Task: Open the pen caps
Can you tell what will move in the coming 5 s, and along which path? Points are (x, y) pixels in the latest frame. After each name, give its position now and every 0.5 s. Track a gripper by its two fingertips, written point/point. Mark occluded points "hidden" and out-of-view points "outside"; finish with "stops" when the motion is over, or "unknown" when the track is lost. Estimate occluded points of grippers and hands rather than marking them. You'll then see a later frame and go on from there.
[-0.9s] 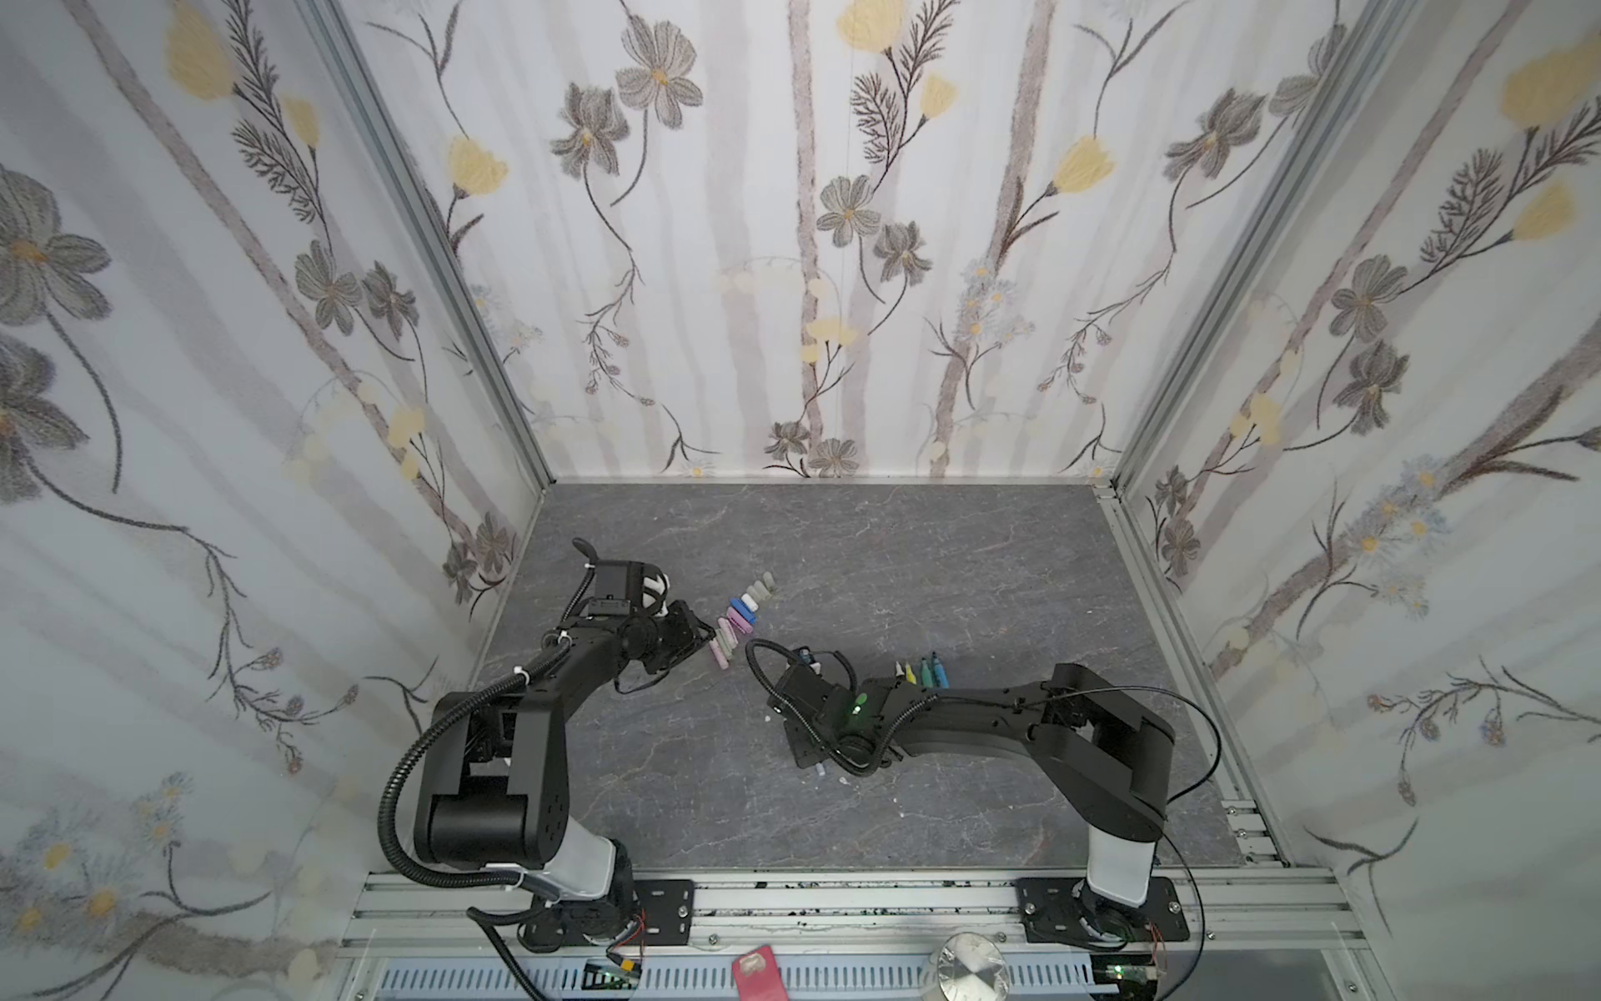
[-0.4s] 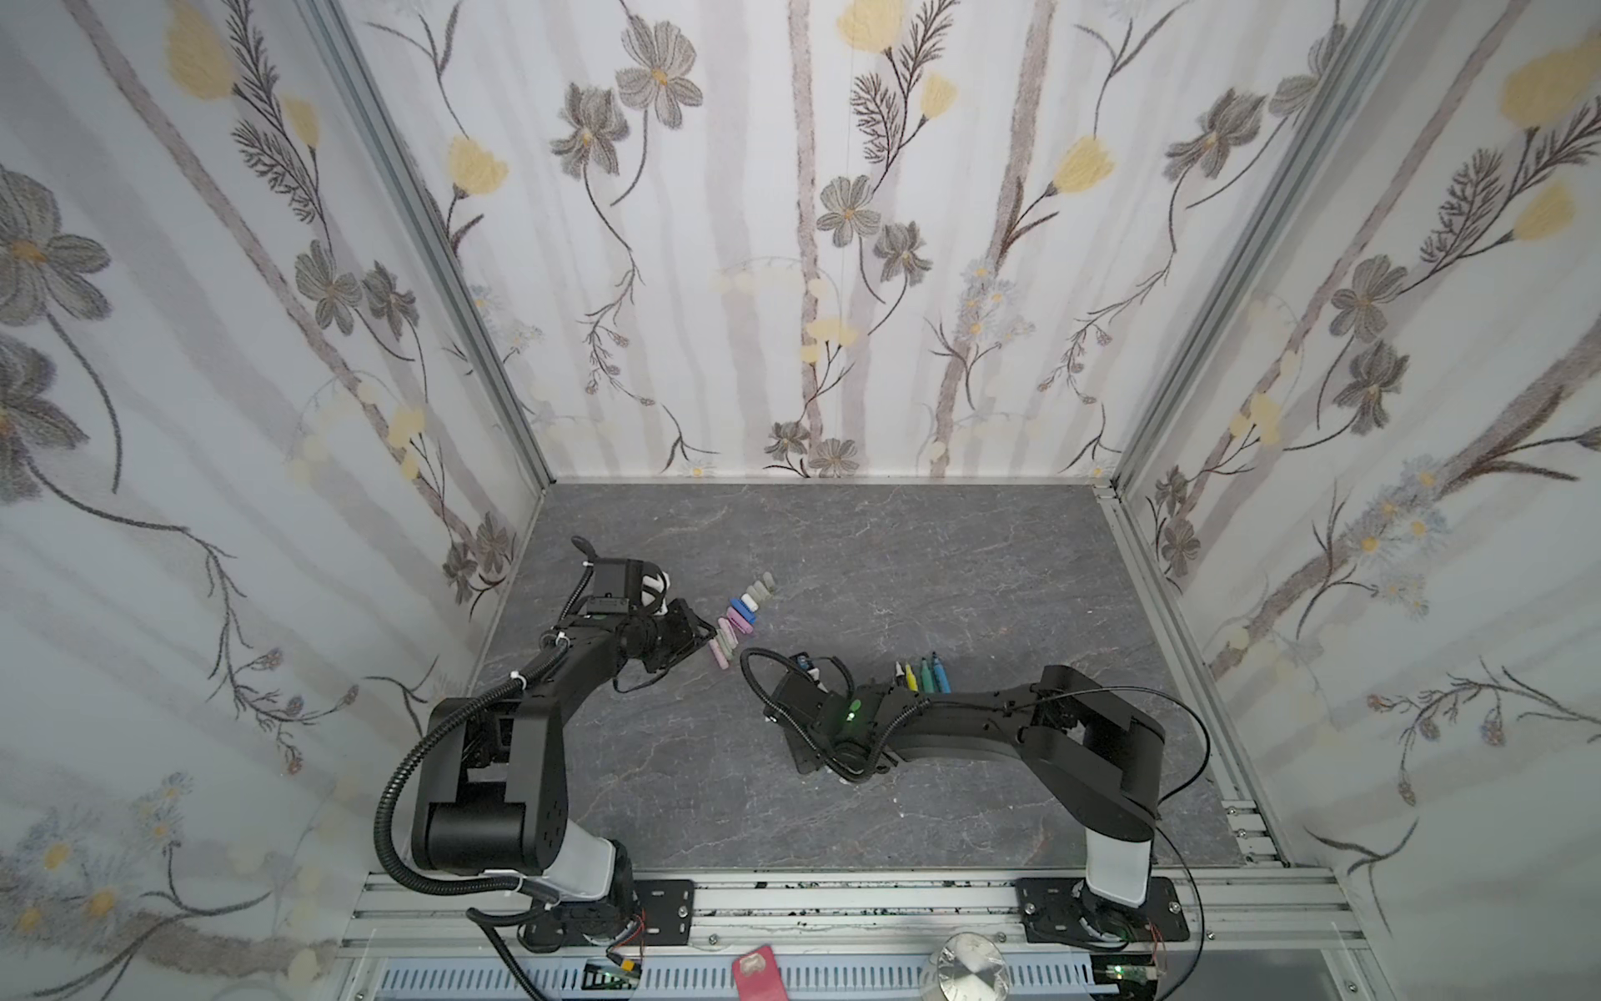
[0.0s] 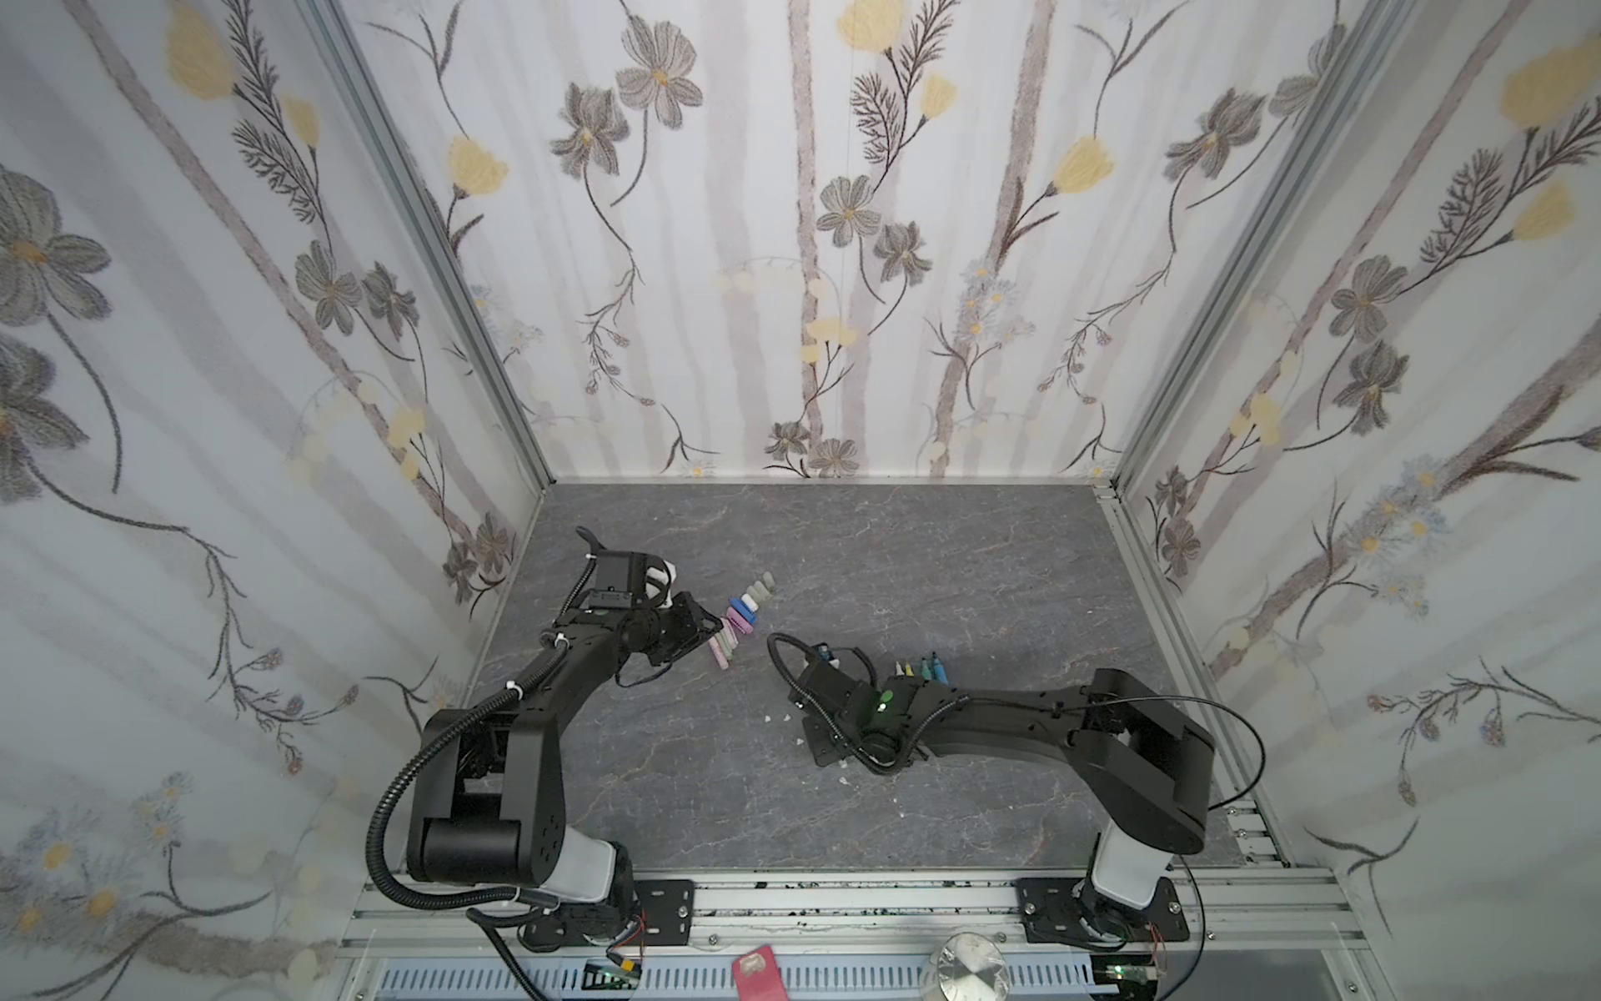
tan pen cap: hidden (848, 636) (843, 633) (843, 630) (843, 628) (843, 626) (847, 627) (837, 620) hidden hidden (703, 648)
left gripper: (720, 631)/(723, 621) (785, 636)/(793, 626) (836, 638)/(843, 623) (843, 638)/(849, 628) (848, 638)/(853, 630) (850, 636)/(855, 628) (853, 637)/(858, 629) (842, 628)/(848, 620) (794, 621)/(800, 613) (734, 631)/(737, 623) (709, 646)/(713, 638)
right gripper: (808, 716)/(818, 713) (856, 671)/(856, 663) (850, 668)/(850, 661) (849, 667)/(850, 659) (848, 666)/(850, 659) (846, 670)/(848, 663) (848, 672)/(850, 664) (850, 689)/(852, 682) (846, 716)/(848, 709) (838, 732)/(842, 724) (848, 736)/(857, 732)

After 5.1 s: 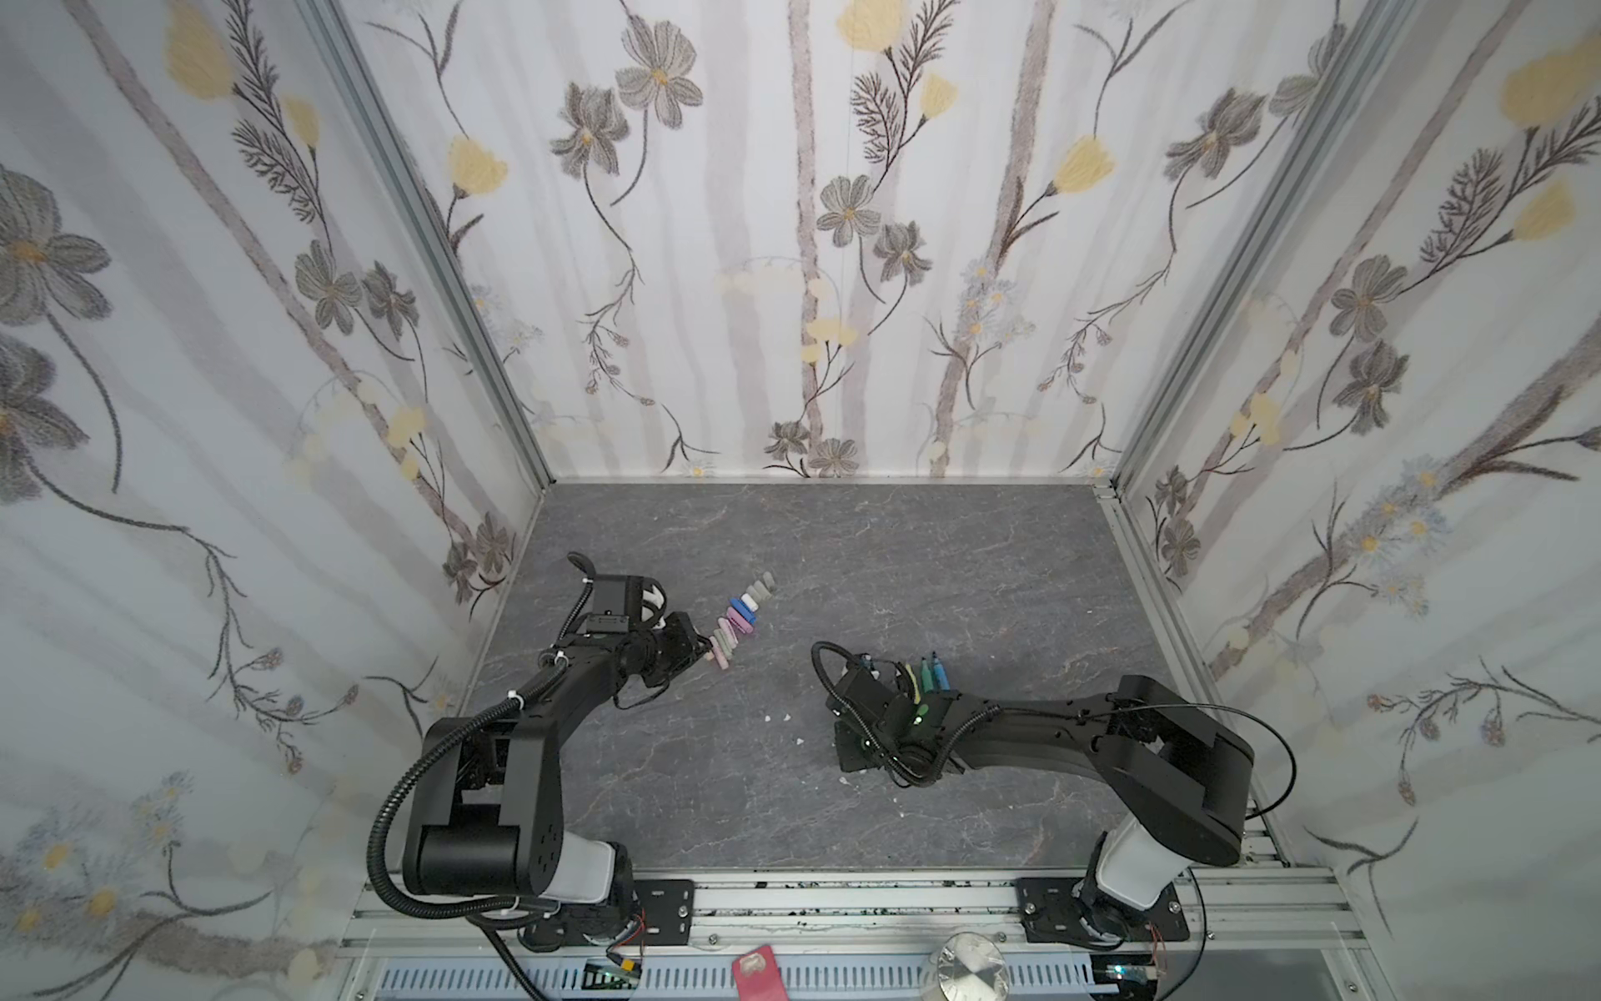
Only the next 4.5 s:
left gripper: (705, 651)/(710, 643) (707, 656)/(712, 648) (709, 661)/(714, 654) (711, 666)/(716, 657) (713, 664)/(720, 652) (708, 640)/(712, 626) (702, 560)/(670, 545) (690, 596)/(663, 568) (678, 632)/(657, 592) (670, 653)/(653, 606)
right gripper: (853, 736)/(863, 733) (853, 734)/(865, 731) (853, 732)/(868, 728) (853, 729)/(871, 724) (856, 717)/(873, 712) (864, 700)/(880, 693) (916, 649)/(919, 613) (963, 654)/(973, 615) (1010, 660)/(1026, 617) (1038, 663)/(1058, 618)

